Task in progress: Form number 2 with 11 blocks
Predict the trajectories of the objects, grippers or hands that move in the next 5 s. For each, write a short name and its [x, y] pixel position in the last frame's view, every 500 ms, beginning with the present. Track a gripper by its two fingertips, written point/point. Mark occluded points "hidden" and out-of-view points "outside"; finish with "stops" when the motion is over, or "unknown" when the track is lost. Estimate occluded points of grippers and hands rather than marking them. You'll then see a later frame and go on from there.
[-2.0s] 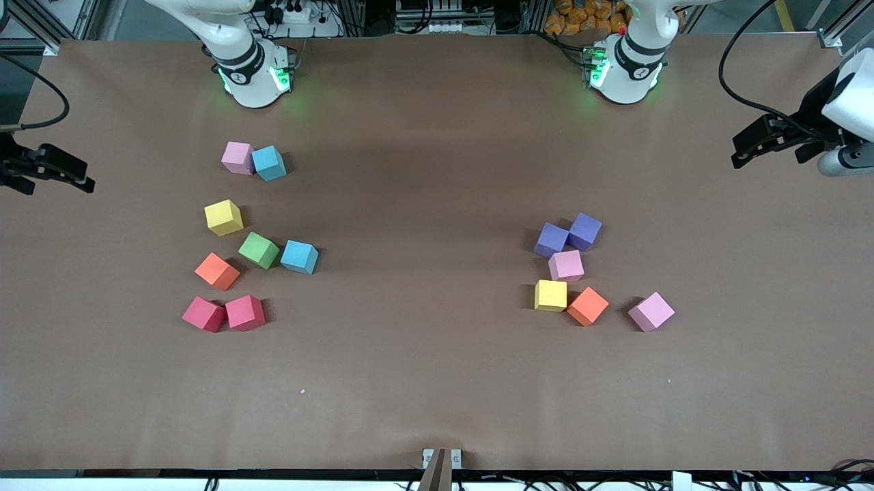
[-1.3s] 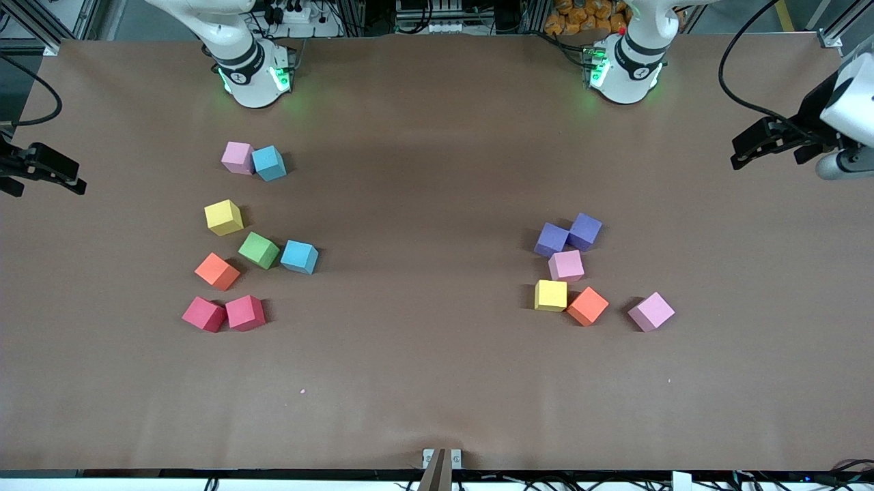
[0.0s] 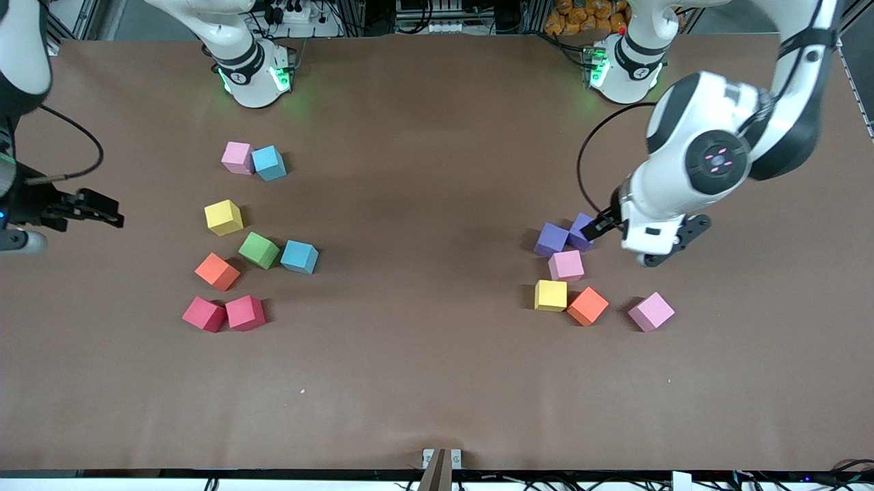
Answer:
purple cube: [550, 240] [550, 240] [550, 240] [550, 240] [550, 240] [550, 240] [548, 243] [514, 229] [471, 199] [450, 180] [437, 169]
robot's left gripper: [590, 231]/[625, 205] [569, 248]/[597, 218] [555, 252]/[580, 223] [548, 249]/[572, 222] [544, 255]/[565, 226] [541, 256]/[561, 228] [542, 253]/[554, 235] [506, 238]/[515, 220] [466, 207]/[473, 188] [445, 187]/[448, 167] [435, 177]/[436, 157]
robot's right gripper: [70, 227]/[121, 223] [142, 271]/[187, 264] [198, 303]/[238, 294] [201, 322]/[240, 314] [217, 328]/[253, 314] [216, 328]/[250, 310] [222, 324]/[256, 307] [223, 321]/[257, 304] [228, 322]/[260, 305] [233, 323]/[264, 307] [242, 321]/[262, 311]

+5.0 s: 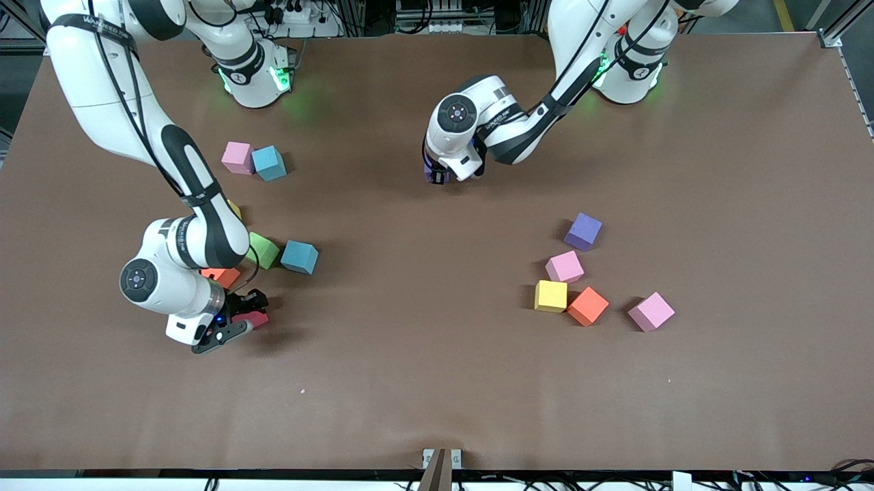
red cube: [250, 315] [253, 314] [279, 270] [319, 217] [352, 179] [383, 161] [396, 157] [402, 156] stops
robot's left gripper: [435, 176]/[436, 157] [433, 169]/[435, 150] [429, 163]/[431, 144] [430, 169]/[433, 137] [448, 182]/[453, 148] [515, 233]/[522, 197] [589, 255]/[594, 216] [597, 241]/[607, 205] [595, 242]/[606, 207] [590, 244]/[601, 210] [583, 243]/[595, 210]
robot's right gripper: [242, 321]/[262, 311] [242, 321]/[263, 309] [268, 280]/[289, 263] [314, 226]/[330, 207] [344, 191]/[353, 171] [386, 169]/[390, 150] [395, 171]/[397, 153] [401, 169]/[403, 151] [408, 166]/[411, 148] stops

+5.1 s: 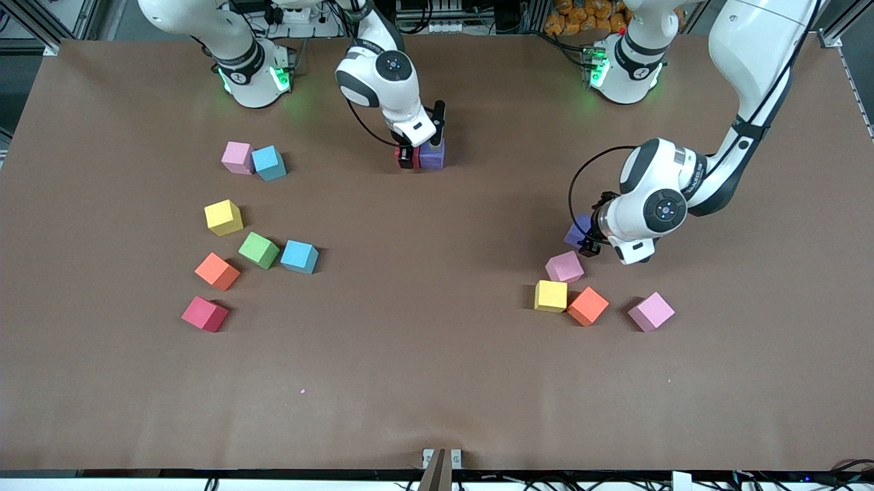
purple cube: [584, 232] [584, 232] [584, 232] [567, 223] [533, 206] [500, 189] [484, 177] [473, 166] [466, 159] [462, 156] [458, 154]
robot's left gripper: [582, 244]/[594, 211] [580, 244]/[592, 212] [579, 240]/[588, 217] [576, 238]/[584, 218] [545, 221]/[552, 200] [500, 200]/[504, 179] [481, 185]/[484, 165] [471, 175]/[471, 155] [464, 169]/[465, 149] [459, 164]/[460, 144] [456, 163]/[456, 143]
robot's right gripper: [409, 166]/[411, 145] [410, 169]/[414, 141] [410, 168]/[414, 139] [402, 166]/[407, 137] [357, 192]/[365, 160] [299, 231]/[315, 199] [285, 255]/[301, 223] [283, 277]/[293, 244] [286, 276]/[295, 243] [292, 278]/[300, 246] [296, 274]/[301, 254]

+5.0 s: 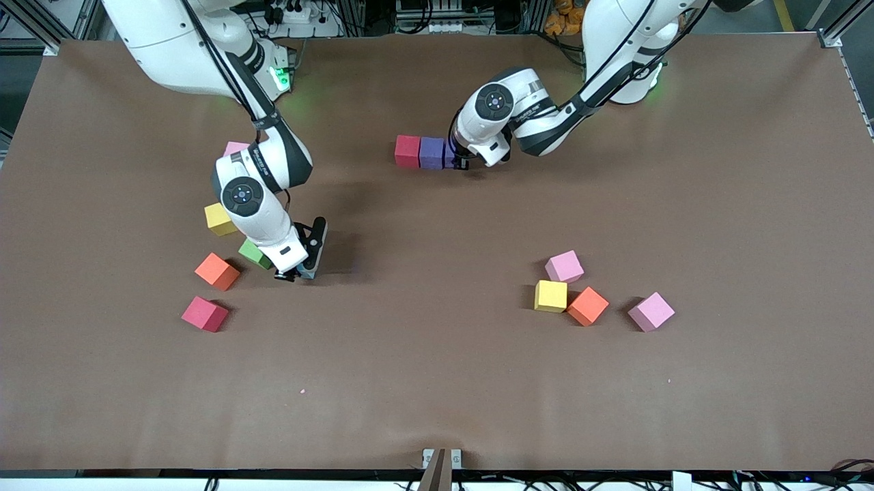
light blue cube: [299, 259] [300, 264] [307, 269] [316, 268] [330, 263] [346, 253] [362, 243] [378, 233] [421, 205] [445, 188] [450, 180]
robot's left gripper: [455, 162]/[456, 142] [453, 162]/[454, 142] [453, 163]/[453, 143] [453, 166]/[453, 140] [452, 169]/[453, 137] [451, 168]/[452, 136] [468, 182]/[469, 149] [490, 211]/[492, 175] [520, 234]/[530, 199] [528, 247]/[552, 220] [537, 252]/[567, 233]
robot's right gripper: [296, 274]/[301, 255] [297, 276]/[302, 256] [302, 281]/[307, 260] [313, 279]/[319, 259] [325, 274]/[333, 254] [338, 264]/[348, 245] [344, 260]/[355, 241] [365, 240]/[381, 225] [414, 200]/[434, 192] [437, 188]/[458, 187] [440, 177]/[461, 177]

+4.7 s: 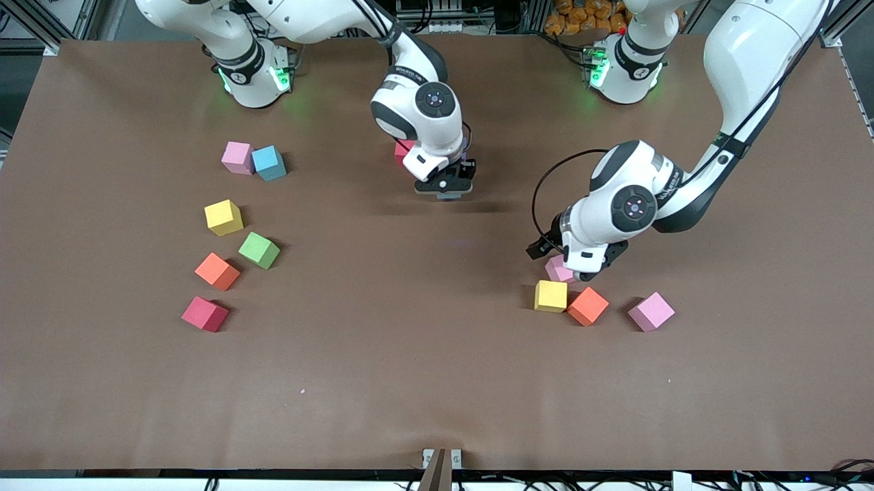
pink cube: [564, 267] [564, 267] [564, 267] [564, 267] [564, 267] [551, 264] [537, 261] [524, 258] [489, 237] [468, 222] [463, 214]
robot's left gripper: [533, 249]/[561, 226] [541, 257]/[572, 239] [542, 267]/[574, 250] [548, 269]/[582, 256] [551, 271]/[584, 259] [554, 273]/[579, 263] [548, 272]/[567, 266] [516, 257]/[536, 252] [476, 234]/[497, 231] [454, 217]/[474, 216] [448, 204]/[468, 205]
robot's right gripper: [437, 183]/[458, 182] [441, 174]/[461, 174] [441, 175]/[461, 175] [440, 176]/[460, 176] [440, 176]/[462, 177] [435, 175]/[468, 176] [434, 180]/[470, 181] [377, 196]/[416, 190] [299, 239]/[336, 225] [261, 260]/[290, 233] [243, 263]/[264, 232]

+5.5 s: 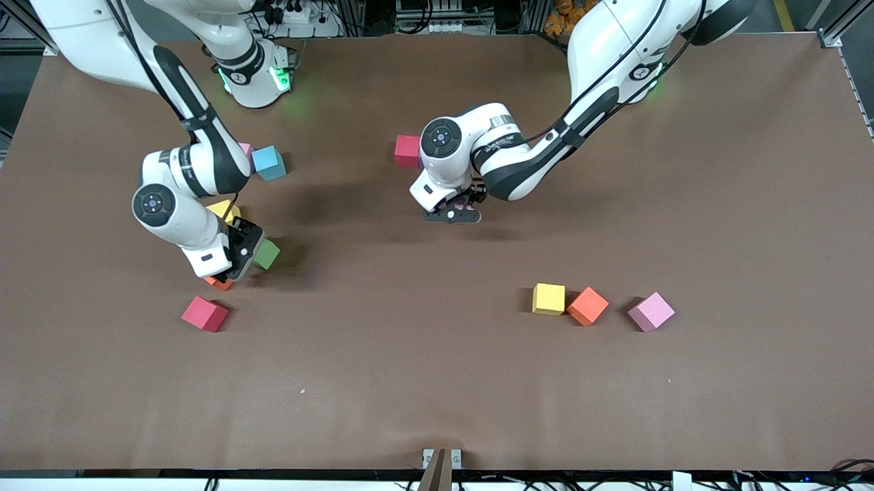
green cube: [259, 251] [260, 251] [261, 251] [261, 252] [262, 253] [284, 252] [331, 249] [375, 225] [400, 207] [411, 202] [417, 199]
robot's left gripper: [449, 203]/[469, 203] [446, 199]/[466, 199] [441, 195]/[460, 195] [439, 193]/[458, 193] [431, 193]/[465, 193] [441, 209]/[477, 202] [500, 247]/[536, 230] [554, 262]/[591, 242] [609, 281]/[646, 259] [608, 285]/[647, 267] [601, 300]/[636, 279]
robot's right gripper: [235, 273]/[252, 241] [236, 273]/[253, 241] [244, 269]/[261, 237] [253, 269]/[269, 238] [258, 270]/[272, 239] [278, 272]/[286, 252] [331, 264]/[336, 242] [384, 234]/[387, 213] [410, 214]/[413, 194] [419, 213]/[422, 194] [425, 209]/[427, 190]

